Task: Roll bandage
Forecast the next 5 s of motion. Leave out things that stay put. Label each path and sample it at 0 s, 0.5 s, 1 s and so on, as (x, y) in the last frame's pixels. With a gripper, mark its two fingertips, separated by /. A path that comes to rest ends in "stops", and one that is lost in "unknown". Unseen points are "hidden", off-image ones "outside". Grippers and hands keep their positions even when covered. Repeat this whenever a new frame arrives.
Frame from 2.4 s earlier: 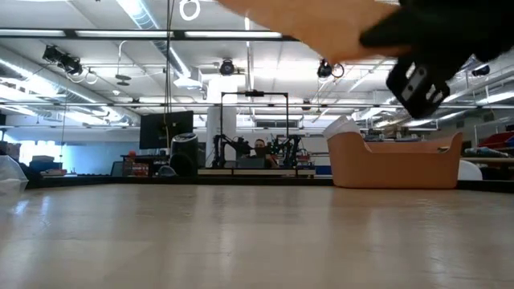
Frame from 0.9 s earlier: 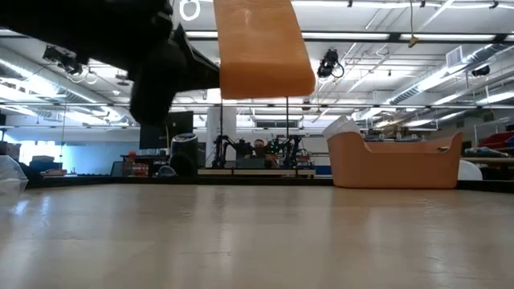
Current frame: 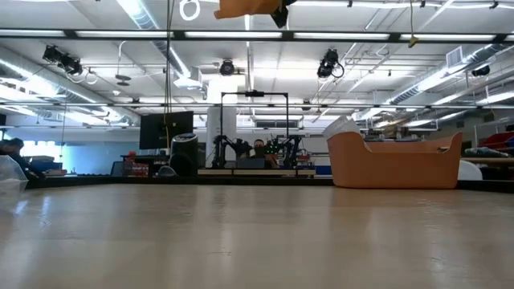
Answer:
orange bandage: (249, 3) (265, 18) (264, 18) (262, 12) (269, 18) (276, 23) (276, 23) (256, 22) (247, 36) (254, 31) (261, 18)
robot's left gripper: outside outside outside outside outside outside outside (210, 36)/(211, 37) (209, 61)/(209, 62) (214, 38)/(214, 39) (217, 14)/(218, 15)
robot's right gripper: (231, 12)/(231, 12) (248, 45)/(249, 53) (248, 39)/(252, 59) (281, 25)/(281, 42) (337, 30)/(326, 61) (316, 36)/(310, 66) (295, 60)/(294, 61) outside outside (228, 2)/(228, 2) (241, 31)/(244, 41)

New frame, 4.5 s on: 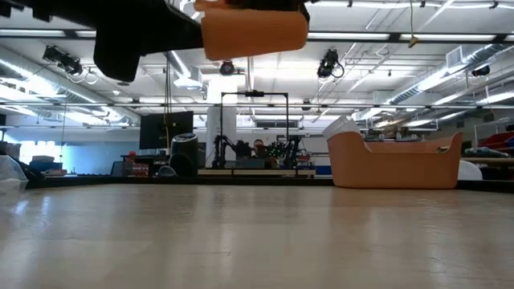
orange bandage: (254, 31) (261, 18) (259, 9) (275, 8) (291, 8) (296, 4) hidden hidden hidden hidden (234, 0)
robot's left gripper: (214, 38)/(214, 39) (217, 14)/(218, 15) (211, 5)/(212, 6) outside outside outside outside outside outside outside outside
robot's right gripper: (228, 2)/(228, 2) (241, 31)/(244, 41) outside/(255, 23) (250, 12)/(257, 39) (274, 5)/(276, 32) outside/(278, 19) outside outside outside/(345, 15) outside outside

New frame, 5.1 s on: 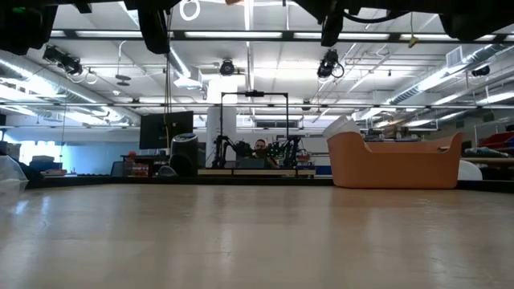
orange bandage: (234, 0) hidden hidden hidden hidden hidden hidden hidden (259, 0) (259, 0) (263, 1)
robot's left gripper: outside outside outside outside outside outside outside outside outside (253, 2)/(253, 1) outside

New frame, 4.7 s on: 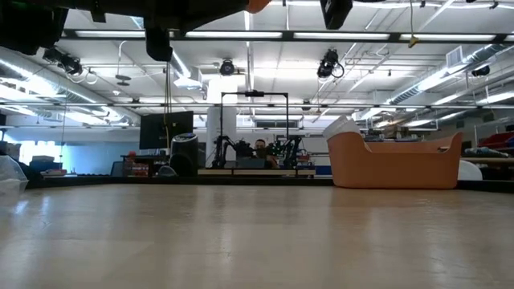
orange bandage: (259, 1) (265, 2) (271, 3) hidden (269, 0) hidden hidden (272, 0) (283, 3) (286, 3) (280, 1)
robot's left gripper: (249, 1)/outside outside outside outside outside (258, 14)/(258, 13) outside outside (262, 15)/(263, 13) outside (263, 4)/(263, 3)
robot's right gripper: outside outside outside outside outside outside (336, 1)/(336, 2) outside outside (336, 7)/(336, 7) (293, 18)/(293, 19)

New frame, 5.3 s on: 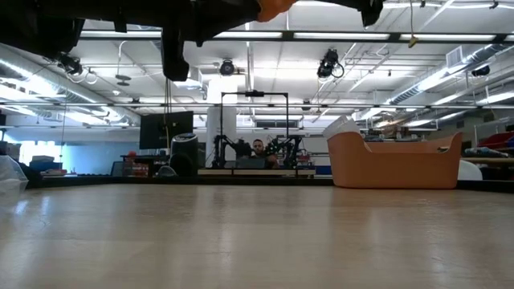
orange bandage: (276, 2) (271, 6) (269, 6) (275, 2) (283, 15) (280, 56) (290, 135) (296, 179) (294, 182) stops
robot's left gripper: (260, 13)/(261, 11) (259, 29)/(260, 28) (260, 22)/(261, 20) (260, 12)/(260, 10) (249, 44)/(250, 44) (243, 62)/(244, 62) (246, 150)/(246, 150) (252, 181)/(252, 182) (225, 201)/(224, 208) (173, 164)/(162, 177) outside
robot's right gripper: outside outside outside/(291, 8) outside outside outside outside outside outside outside/(354, 8) outside/(356, 11)

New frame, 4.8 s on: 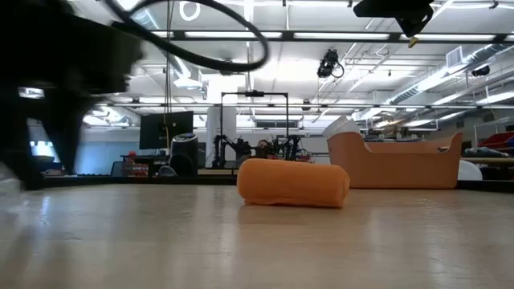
clear plastic bag: (6, 180) hidden hidden hidden (81, 188) (149, 184) (150, 184) (151, 183) (143, 178) (275, 114) (337, 92)
robot's left gripper: (71, 173)/(36, 187) outside outside outside (139, 178)/(139, 179) (126, 109)/(125, 109) (100, 173)/(80, 184) (99, 190)/(85, 200) (100, 187)/(100, 188) (251, 81)/(251, 81) (292, 72)/(292, 72)
robot's right gripper: outside/(356, 11) outside/(355, 11) outside/(354, 10) outside/(355, 11) outside/(354, 11) outside/(363, 6) outside/(363, 5) outside/(363, 5) outside/(363, 5) outside outside

